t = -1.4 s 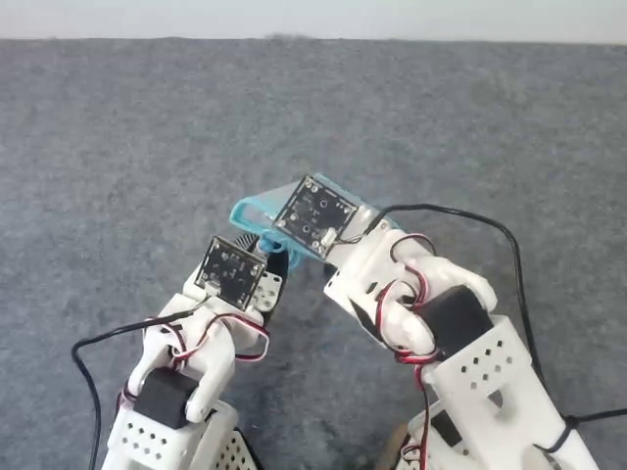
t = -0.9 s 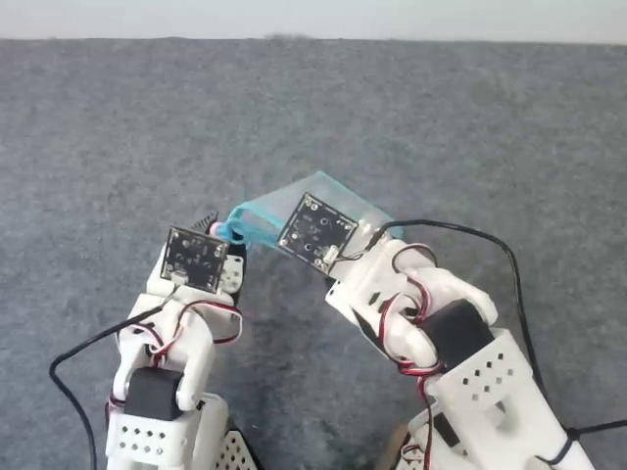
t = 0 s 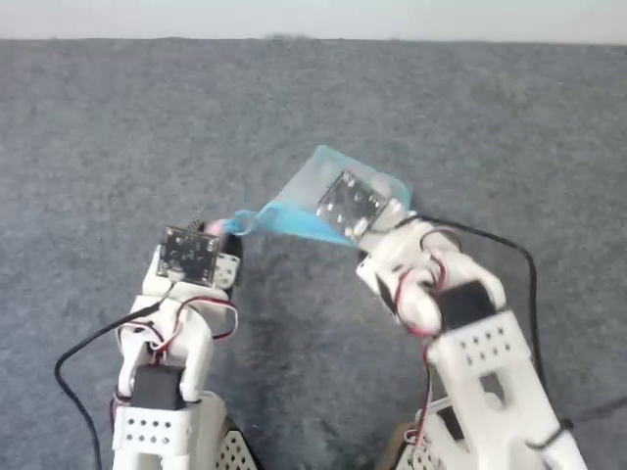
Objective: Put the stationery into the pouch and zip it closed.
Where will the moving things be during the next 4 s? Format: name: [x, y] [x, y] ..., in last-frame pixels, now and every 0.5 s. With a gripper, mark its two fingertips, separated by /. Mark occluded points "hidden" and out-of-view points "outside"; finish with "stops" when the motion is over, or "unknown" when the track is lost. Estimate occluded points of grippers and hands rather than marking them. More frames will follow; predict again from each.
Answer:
blue-trimmed mesh zipper pouch: [337, 199] [355, 178] [376, 189] [368, 211] stops
left gripper: [202, 219]/[214, 222] [229, 225]/[280, 241] [229, 225]/[280, 241] [229, 225]/[280, 241] [191, 209]/[248, 217] [116, 230]/[178, 225] [124, 244]/[166, 240] [133, 257]/[154, 255] [138, 265]/[147, 263]
right gripper: [335, 209]/[342, 203] [351, 176]/[358, 171] [354, 193]/[370, 183] [376, 216]/[394, 205] [424, 262]/[439, 255] [435, 276]/[444, 272] [433, 278]/[441, 275] [430, 281]/[439, 278] [429, 282]/[437, 279]

